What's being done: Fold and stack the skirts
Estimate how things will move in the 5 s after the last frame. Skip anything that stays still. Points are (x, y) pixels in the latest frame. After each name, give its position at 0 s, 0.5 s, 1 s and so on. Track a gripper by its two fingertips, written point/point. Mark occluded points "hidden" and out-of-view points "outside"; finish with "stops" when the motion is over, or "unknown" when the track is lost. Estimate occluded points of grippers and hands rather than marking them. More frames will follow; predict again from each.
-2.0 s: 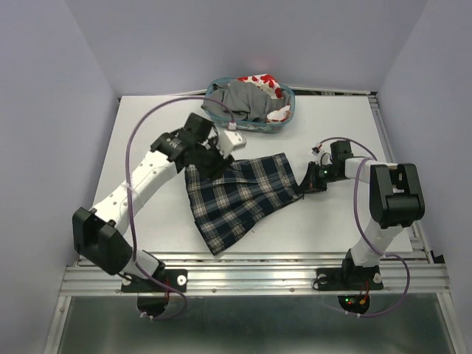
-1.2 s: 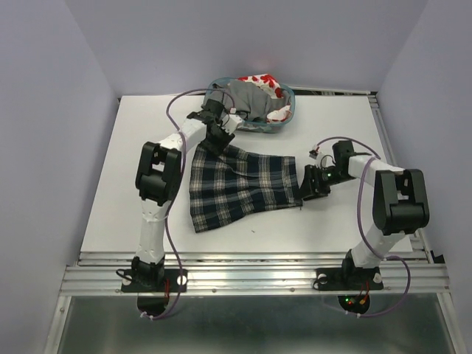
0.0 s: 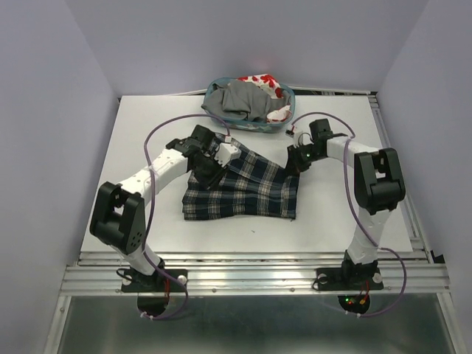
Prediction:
navy plaid skirt: (240, 186) (240, 193) (246, 184) (246, 181) (246, 181) (246, 181) (246, 181) (246, 181) (247, 183) (253, 199) (261, 206)
robot's left gripper: (213, 185)/(217, 190) (218, 181)/(221, 184) (232, 153)/(238, 162) (219, 159)/(225, 172) (242, 222)/(241, 239) (249, 233)/(248, 249) (249, 226)/(250, 241) (251, 224)/(251, 238) (251, 232)/(251, 232) (255, 248)/(255, 248) (265, 224)/(265, 224)
robot's right gripper: (285, 175)/(285, 175) (284, 200)/(284, 200) (276, 204)/(282, 201) (266, 204)/(267, 203) (259, 224)/(260, 223) (258, 224)/(259, 224) (258, 224)/(258, 224) (258, 224)/(258, 224) (259, 223)/(259, 223) (249, 176)/(253, 173) (237, 195)/(239, 193)

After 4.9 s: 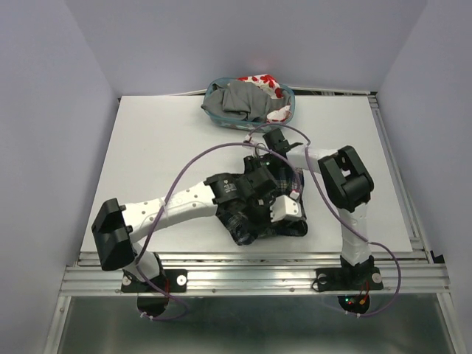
navy plaid skirt: (264, 204) (249, 216) (248, 216) (245, 213) (244, 210) (244, 208) (244, 207) (245, 206) (246, 204) (248, 202) (250, 199)
robot's left gripper: (263, 234)/(263, 234) (256, 205)/(256, 205) (250, 222)/(250, 222) (246, 214)/(246, 214) (236, 192)/(236, 192) (233, 195)/(233, 196) (232, 185)/(236, 193) (227, 153)/(235, 165) (234, 190)/(240, 195) (230, 174)/(242, 184) (196, 127)/(219, 140)
robot's right gripper: (240, 189)/(243, 188) (232, 216)/(234, 214) (232, 171)/(237, 168) (235, 189)/(236, 188) (237, 193)/(237, 193) (241, 182)/(245, 181) (268, 163)/(277, 161) (275, 165)/(280, 161) (253, 196)/(260, 195) (262, 189)/(274, 186) (263, 192)/(277, 183)

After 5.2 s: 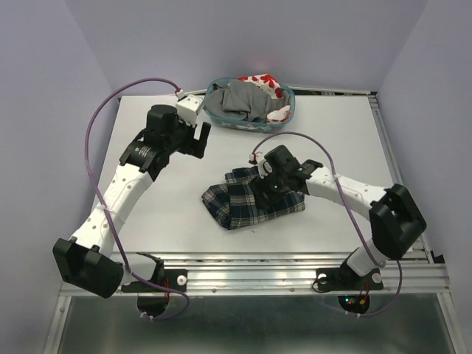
navy plaid skirt: (251, 198) (233, 181) (215, 163) (209, 157) (199, 152) (157, 137) (159, 130) stops
gray pleated skirt: (243, 102) (243, 102) (243, 102) (243, 102) (243, 102) (243, 102) (243, 102) (243, 102) (242, 102) (238, 100) (246, 85)
robot's left gripper: (183, 133)/(207, 144) (170, 152)/(194, 158) (158, 148)/(182, 151) (208, 154)/(226, 158) (186, 158)/(204, 159) (152, 139)/(168, 143) (155, 130)/(172, 135) (138, 74)/(162, 79) (155, 99)/(178, 103) (161, 119)/(182, 120) (158, 123)/(180, 124)
robot's right gripper: (258, 205)/(271, 195) (246, 198)/(259, 191) (208, 170)/(223, 166) (273, 132)/(294, 132) (283, 153)/(304, 153) (283, 153)/(304, 153) (283, 154)/(304, 154) (275, 121)/(296, 119) (253, 107)/(270, 107) (253, 111)/(256, 111) (252, 62)/(252, 62)

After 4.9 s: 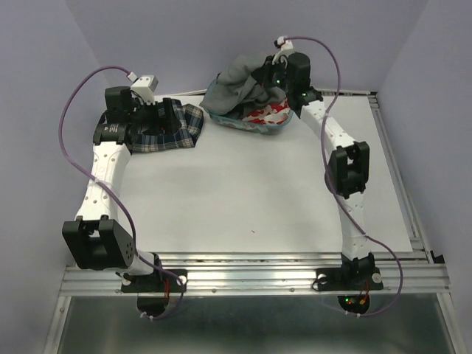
gray pleated skirt: (242, 87) (268, 82) (273, 173) (270, 187) (269, 184) (269, 181) (267, 169) (264, 168) (265, 164) (262, 163) (260, 167)
robot's left gripper: (159, 122)/(181, 124) (153, 118)/(177, 121) (159, 141)/(180, 150) (170, 161)/(187, 175) (210, 165)/(216, 186) (211, 160)/(212, 165) (205, 165)/(205, 165) (209, 183)/(209, 183) (205, 184)/(205, 184) (200, 183)/(200, 183) (193, 176)/(198, 181)
robot's right gripper: (251, 73)/(251, 73) (281, 14)/(281, 14) (267, 130)/(267, 130) (236, 142)/(247, 138) (264, 173)/(277, 167) (281, 201)/(292, 194) (286, 176)/(295, 166) (271, 213)/(273, 195) (268, 226)/(266, 212) (271, 189)/(271, 189) (297, 174)/(297, 174)

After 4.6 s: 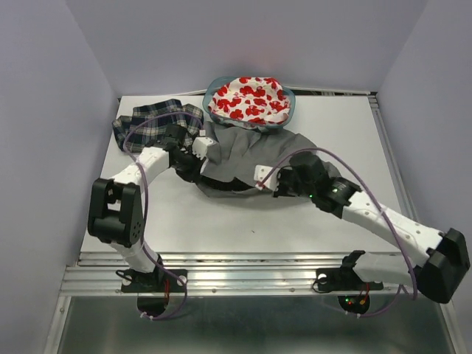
gray pleated skirt: (262, 163) (260, 168) (259, 172) (258, 174) (258, 174) (259, 174) (264, 168) (271, 158) (268, 149) (260, 145) (262, 149)
robot's left gripper: (199, 181)/(199, 181) (190, 175)/(198, 185) (191, 183)/(195, 206) (194, 179)/(198, 203) (192, 203)/(192, 226) (211, 204)/(209, 222) (214, 202)/(214, 202) (197, 105)/(197, 105) (217, 116)/(217, 116) (197, 100)/(197, 100) (187, 136)/(187, 136)
robot's right gripper: (275, 178)/(275, 178) (296, 176)/(296, 176) (292, 181)/(292, 181) (293, 184)/(293, 184) (294, 186)/(294, 186) (294, 185)/(294, 185) (296, 181)/(296, 181) (321, 100)/(321, 100) (315, 103)/(315, 103) (321, 85)/(321, 85) (334, 119)/(334, 119)

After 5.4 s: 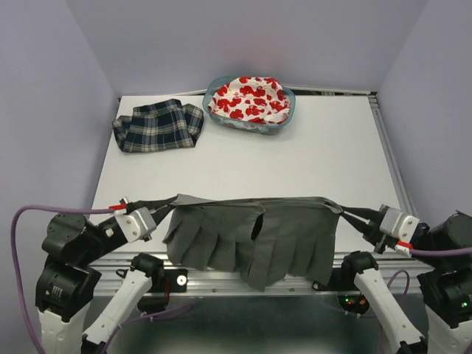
gray pleated skirt: (254, 237) (247, 220) (249, 201) (242, 207) (227, 217) stops
robot's left gripper: (181, 195)/(181, 195) (201, 169)/(201, 169) (214, 144)/(216, 145) (199, 145)/(207, 150) (208, 169)/(215, 174) (225, 173)/(231, 179) (235, 144)/(243, 151) (218, 159)/(226, 165) (214, 161)/(222, 168) stops
robot's right gripper: (335, 198)/(335, 198) (302, 170)/(302, 170) (304, 164)/(304, 164) (308, 194)/(308, 194) (277, 205)/(283, 198) (277, 171)/(281, 169) (267, 171)/(275, 170) (264, 173)/(264, 173) (262, 159)/(268, 158) (258, 168)/(264, 167) (259, 172)/(261, 172)

